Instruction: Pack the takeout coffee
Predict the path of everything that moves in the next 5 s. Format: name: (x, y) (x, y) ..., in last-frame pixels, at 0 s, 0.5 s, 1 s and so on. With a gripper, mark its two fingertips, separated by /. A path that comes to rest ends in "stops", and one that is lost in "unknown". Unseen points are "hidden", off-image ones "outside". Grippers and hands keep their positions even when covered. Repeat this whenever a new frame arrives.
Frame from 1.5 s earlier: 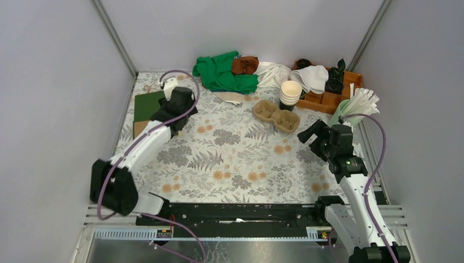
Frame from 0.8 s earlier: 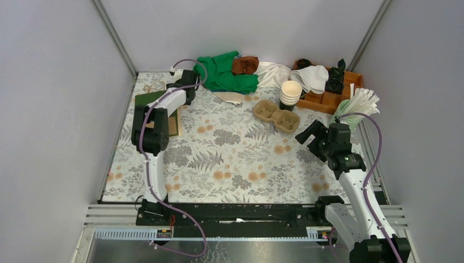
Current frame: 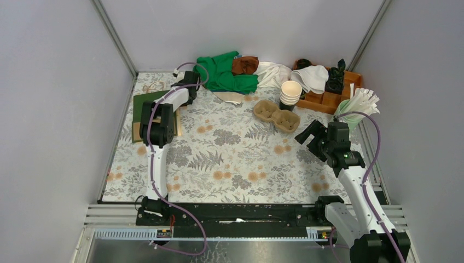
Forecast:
green paper bag: (155, 116) (156, 117) (157, 118) (157, 118) (157, 118) (158, 118) (159, 118) (184, 129) (205, 150) (211, 154) (217, 152)
left gripper: (189, 104)/(184, 102) (195, 109)/(191, 106) (201, 113)/(198, 111) (201, 107)/(197, 105) (200, 104)/(197, 102) (200, 105)/(196, 104) (203, 106)/(199, 105) (224, 127)/(221, 125) (240, 152)/(238, 149) (241, 154)/(239, 151) (244, 148)/(242, 144)
right gripper: (296, 139)/(307, 148) (293, 138)/(306, 147) (290, 137)/(304, 146) (286, 133)/(300, 143) (285, 132)/(299, 142) (284, 133)/(298, 142) (284, 132)/(298, 142) (279, 126)/(293, 135) (267, 122)/(280, 131) (251, 130)/(262, 138) (248, 125)/(257, 131)

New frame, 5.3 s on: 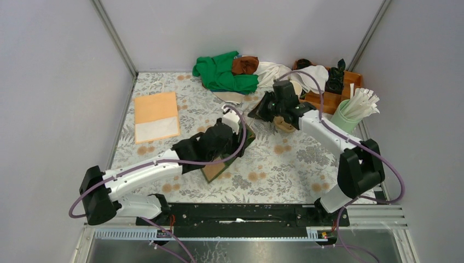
green paper bag: (224, 150) (236, 142) (248, 135) (243, 133) (237, 132) (233, 132) (237, 138) (238, 140) (238, 139) (236, 144) (235, 143)
left gripper: (247, 139)/(245, 134) (248, 127)/(245, 123) (249, 116)/(244, 111) (238, 119)/(235, 114) (226, 122)/(225, 118) (219, 124)/(219, 121) (231, 122)/(230, 118) (238, 120)/(237, 116) (241, 121)/(238, 116) (230, 136)/(222, 117) (223, 145)/(218, 127)
right gripper: (248, 115)/(254, 118) (250, 112)/(254, 115) (252, 108)/(255, 112) (254, 109)/(257, 113) (256, 110)/(260, 114) (257, 111)/(261, 116) (248, 113)/(255, 120) (242, 119)/(250, 128) (250, 126)/(255, 131) (253, 133)/(257, 137) (252, 133)/(256, 137)

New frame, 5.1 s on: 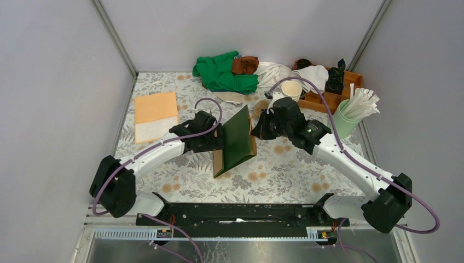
left gripper: (222, 147)/(219, 131) (213, 151)/(209, 136) (209, 151)/(197, 133) (210, 151)/(193, 133) (214, 147)/(193, 131) (220, 144)/(205, 123) (221, 147)/(209, 127) (222, 151)/(214, 133) (220, 150)/(217, 145) (211, 155)/(208, 152) (210, 157)/(207, 155)
right gripper: (252, 132)/(255, 136) (259, 133)/(262, 137) (262, 134)/(265, 137) (263, 133)/(266, 137) (263, 132)/(266, 136) (261, 132)/(264, 136) (260, 132)/(262, 135) (260, 131)/(262, 135) (264, 131)/(267, 134) (274, 130)/(277, 133) (275, 127)/(278, 131)

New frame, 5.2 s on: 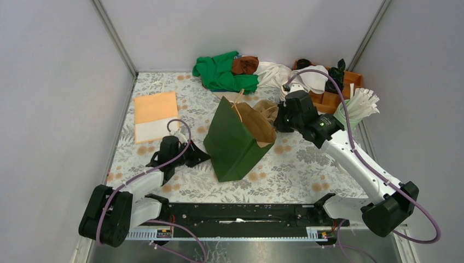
green paper bag: (239, 139) (245, 138) (254, 137) stops
left gripper: (210, 158)/(207, 155) (216, 138)/(196, 120) (239, 129)/(219, 105) (247, 134)/(233, 110) (239, 130)/(232, 113) (233, 125)/(230, 114) (231, 118)/(229, 106) (252, 115)/(243, 90) (249, 118)/(246, 102) (244, 120)/(242, 108) (238, 122)/(237, 113)
right gripper: (274, 126)/(278, 130) (265, 119)/(269, 125) (259, 118)/(264, 124) (256, 118)/(261, 125) (259, 118)/(263, 126) (262, 117)/(266, 129) (260, 111)/(263, 123) (258, 100)/(261, 113) (254, 104)/(257, 116) (256, 110)/(260, 119) (259, 114)/(263, 122)

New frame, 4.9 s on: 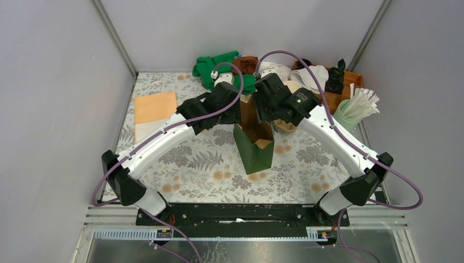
green paper bag: (253, 136) (250, 132) (243, 131) (238, 138) (238, 141) (239, 143) stops
left gripper: (240, 122)/(239, 113) (229, 122)/(230, 116) (220, 120)/(223, 115) (226, 120)/(229, 116) (230, 121)/(233, 116) (230, 122)/(234, 118) (231, 124)/(235, 118) (230, 125)/(235, 119) (232, 127)/(237, 114) (232, 126)/(234, 100) (232, 128)/(235, 100)
right gripper: (258, 114)/(262, 122) (265, 114)/(268, 119) (268, 111)/(272, 117) (256, 105)/(264, 113) (250, 103)/(259, 109) (246, 109)/(256, 114) (245, 115)/(254, 120) (249, 116)/(254, 120) (250, 120)/(255, 124) (250, 120)/(255, 124) (248, 117)/(253, 121)

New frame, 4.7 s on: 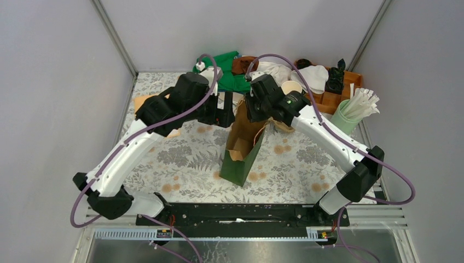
green paper bag: (242, 144) (241, 142) (240, 140) (239, 135) (239, 129) (243, 133) (244, 135) stops
left gripper: (231, 126)/(229, 95) (233, 131)/(240, 105) (227, 124)/(232, 112) (222, 122)/(226, 114) (217, 121)/(219, 115) (222, 123)/(224, 117) stops
right gripper: (249, 118)/(254, 122) (246, 116)/(252, 119) (242, 109)/(249, 112) (235, 106)/(242, 110) (228, 103)/(235, 108) (238, 118)/(243, 123) (235, 128)/(243, 134) (237, 130)/(245, 135) (241, 133)/(249, 136) (245, 136)/(255, 136) (251, 142)/(261, 141)

